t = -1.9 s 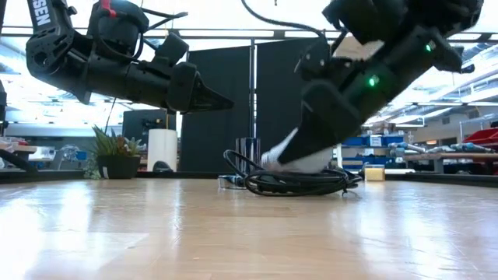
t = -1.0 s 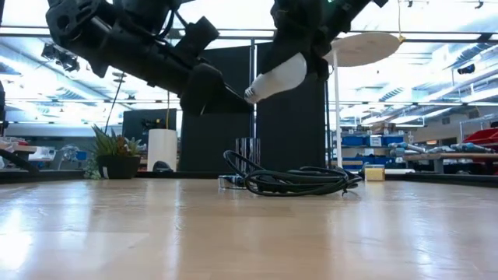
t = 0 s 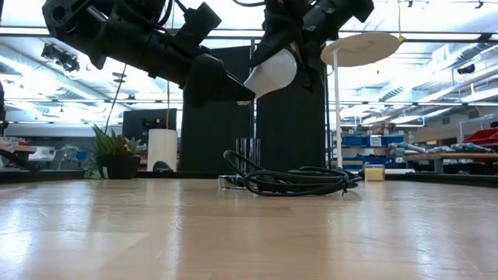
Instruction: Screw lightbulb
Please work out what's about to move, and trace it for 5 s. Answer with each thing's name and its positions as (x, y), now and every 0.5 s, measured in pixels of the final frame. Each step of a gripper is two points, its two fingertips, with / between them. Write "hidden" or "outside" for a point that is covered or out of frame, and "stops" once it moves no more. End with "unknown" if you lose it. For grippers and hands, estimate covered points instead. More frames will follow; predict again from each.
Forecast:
white lightbulb: (269, 74) (265, 71) (263, 70) (263, 68) (269, 65) (271, 71) (271, 63) (271, 68) (269, 72) (266, 79) (263, 88)
robot's left gripper: (249, 94)/(254, 100) (249, 90)/(255, 95) (246, 90)/(253, 94) (247, 88)/(253, 91) (255, 89)/(260, 89) (259, 98)/(263, 95) (261, 92)/(265, 88) (246, 101)/(253, 102) (229, 125)/(234, 130) (233, 156)/(237, 161) (246, 159)/(251, 163)
robot's right gripper: (251, 66)/(263, 92) (245, 60)/(257, 87) (244, 61)/(255, 87) (249, 60)/(249, 70) (271, 78)/(250, 65) (272, 84)/(248, 67) (269, 82)/(251, 69) (268, 81)/(255, 74) (267, 69)/(262, 72) (251, 88)/(247, 93) (256, 96)/(255, 102)

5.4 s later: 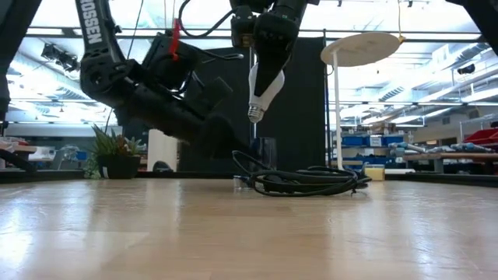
white lightbulb: (265, 89) (273, 101) (281, 112) stops
chrome lamp socket: (263, 165) (269, 165) (275, 165) (280, 165) (284, 165) stops
coiled black power cord: (303, 178) (306, 178) (310, 179) (319, 179) (326, 179) stops
robot's left gripper: (257, 161)/(261, 163) (261, 160)/(266, 161) (265, 151)/(272, 152) (277, 152)/(286, 154) (283, 150)/(291, 152) stops
robot's right gripper: (257, 94)/(257, 103) (277, 113)/(272, 120) (277, 120)/(273, 126) (280, 124)/(277, 130) (278, 124)/(276, 129) (277, 125)/(280, 130) (265, 129)/(285, 135) (258, 128)/(285, 137) (258, 119)/(284, 129) (281, 122)/(269, 125) (286, 123)/(267, 124)

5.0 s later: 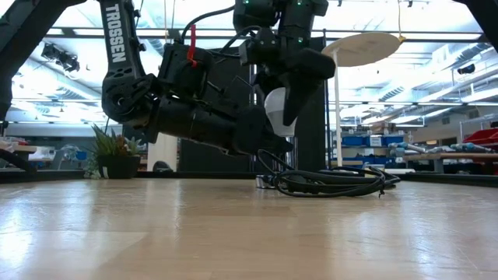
white lightbulb: (283, 115) (284, 116) (282, 116) (270, 117) (259, 117) (257, 113) (260, 100) (271, 108) (277, 97) (276, 80) (274, 74)
chrome lamp socket: (285, 164) (285, 164) (285, 164) (284, 165) (283, 165) (281, 165) (278, 165) (264, 164) (255, 165) stops
coiled black power cord: (329, 179) (329, 179) (329, 179) (328, 178) (327, 178) (325, 178) (323, 177) (306, 177) stops
robot's left gripper: (282, 150)/(291, 150) (282, 150)/(291, 150) (281, 151)/(290, 150) (280, 152)/(289, 151) (279, 152)/(288, 153) (277, 153)/(287, 154) (275, 152)/(285, 155) (256, 133)/(266, 135) (252, 133)/(264, 134) (249, 98)/(261, 95) (253, 108)/(264, 107)
robot's right gripper: (286, 123)/(267, 124) (279, 123)/(276, 126) (270, 124)/(288, 130) (264, 123)/(284, 129) (256, 129)/(266, 132) (257, 143)/(263, 143) (277, 115)/(280, 115) (299, 119)/(299, 119) (297, 120)/(298, 120) (285, 112)/(286, 115) (272, 112)/(274, 115)

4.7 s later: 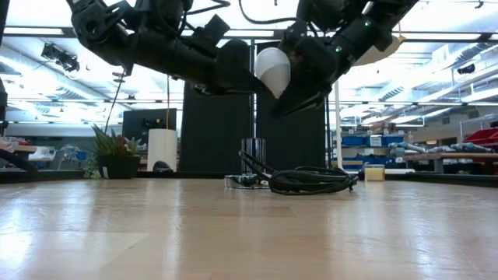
white lightbulb: (275, 75) (273, 74) (269, 58) (267, 47) (266, 52) (272, 69) (280, 79) (281, 80) (281, 85) (283, 78) (299, 68)
robot's left gripper: (252, 95)/(265, 92) (256, 102)/(268, 98) (266, 75)/(277, 67) (269, 67)/(278, 60) (267, 73)/(275, 67) (268, 99)/(275, 93) (276, 98)/(277, 87) (273, 101)/(273, 90) (271, 104)/(271, 94) (267, 111)/(267, 103) (258, 92)/(260, 90)
robot's right gripper: (271, 115)/(273, 118) (271, 110)/(272, 113) (257, 92)/(258, 96) (255, 82)/(255, 89) (289, 76)/(287, 86) (301, 69)/(295, 69) (312, 65)/(295, 61) (297, 94)/(279, 78) (277, 100)/(265, 86) (279, 93)/(270, 82) (301, 84)/(298, 82)

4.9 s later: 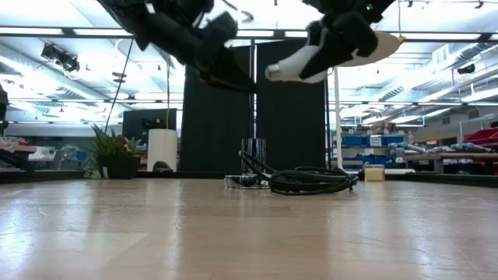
white lightbulb: (300, 66) (298, 78) (285, 68) (295, 65) (278, 75) (265, 98) (263, 106) (262, 115) (261, 120) stops
robot's left gripper: (255, 95)/(257, 91) (266, 84)/(271, 90) (267, 83)/(272, 89) (250, 74)/(256, 78) (216, 128)/(223, 129) (237, 152)/(244, 152) (254, 160)/(263, 161) stops
robot's right gripper: (300, 79)/(294, 74) (291, 79)/(293, 89) (273, 63)/(280, 78) (281, 59)/(286, 70) (266, 73)/(265, 85) (257, 96)/(254, 106) (257, 105)/(253, 114) (255, 113)/(250, 121) (254, 121)/(249, 127) (253, 127)/(256, 132) (245, 128)/(263, 134)

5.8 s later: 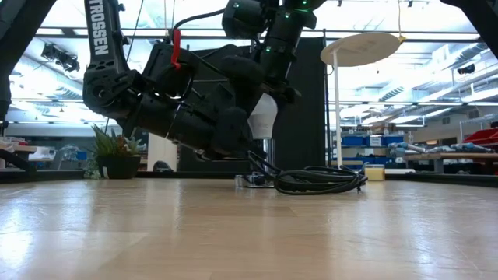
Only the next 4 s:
white lightbulb: (261, 121) (264, 121) (266, 121) (268, 121) (270, 121) stops
chrome lamp socket: (263, 165) (265, 165) (267, 165) (269, 165) (270, 165) stops
robot's left gripper: (257, 160)/(265, 159) (257, 160)/(265, 159) (256, 162)/(264, 162) (256, 165)/(266, 165) (269, 171)/(281, 169) (274, 159)/(283, 159) stops
robot's right gripper: (238, 126)/(260, 132) (242, 122)/(261, 127) (251, 97)/(258, 102) (277, 94)/(267, 100) (279, 94)/(269, 100) (279, 95)/(267, 100) (277, 94)/(263, 100) (276, 111)/(263, 116) (273, 137)/(261, 136)

